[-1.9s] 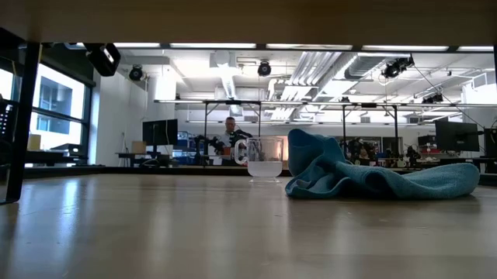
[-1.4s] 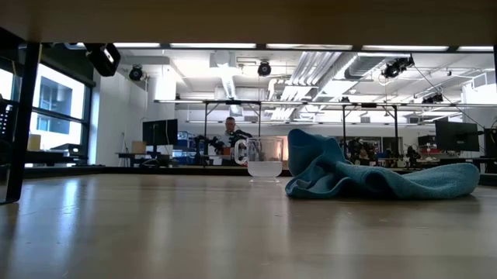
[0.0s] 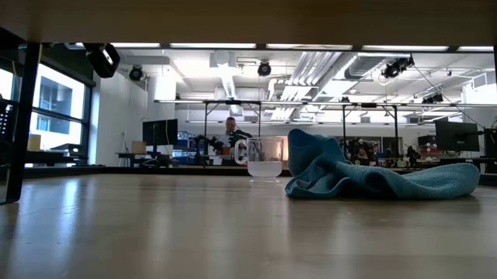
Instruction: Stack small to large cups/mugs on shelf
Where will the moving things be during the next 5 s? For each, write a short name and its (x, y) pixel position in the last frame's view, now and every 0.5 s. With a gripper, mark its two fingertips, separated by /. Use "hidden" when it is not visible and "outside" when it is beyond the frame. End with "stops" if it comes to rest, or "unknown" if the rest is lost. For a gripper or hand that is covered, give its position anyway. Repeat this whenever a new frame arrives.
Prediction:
robot's left gripper: (138, 11)/(133, 1) (138, 11)/(133, 1) (138, 11)/(133, 1) (139, 12)/(134, 2) (141, 14)/(136, 4) (142, 16)/(138, 6) (144, 18)/(141, 9) stops

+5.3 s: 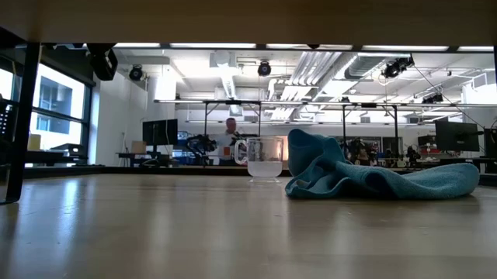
robot's right gripper: outside/(280, 14) (274, 48)/(276, 64) (275, 75)/(282, 87) (286, 92)/(293, 99) (282, 119)/(291, 125) (281, 122)/(290, 127) (278, 126)/(287, 132) (276, 130)/(286, 135) (276, 139)/(286, 144) (274, 139)/(283, 144) (274, 143)/(283, 147)

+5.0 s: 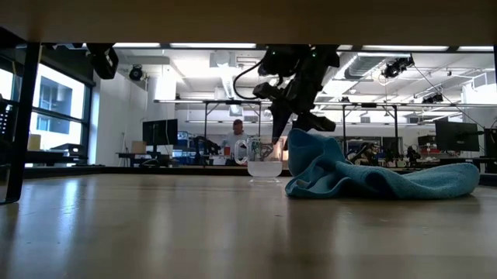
clear glass mug: (262, 158) (262, 158) (255, 149) (252, 139) (249, 128) (247, 113) (250, 110) (253, 104) (259, 81) (260, 54) hidden
robot's right gripper: (274, 143)/(283, 147) (273, 144)/(281, 148) (274, 144)/(274, 145) (273, 144)/(273, 144) (267, 123)/(267, 123) (266, 112)/(266, 112) (268, 111)/(268, 111) (268, 108)/(268, 108) (273, 87)/(273, 87) (282, 45)/(282, 45) (311, 8)/(311, 8)

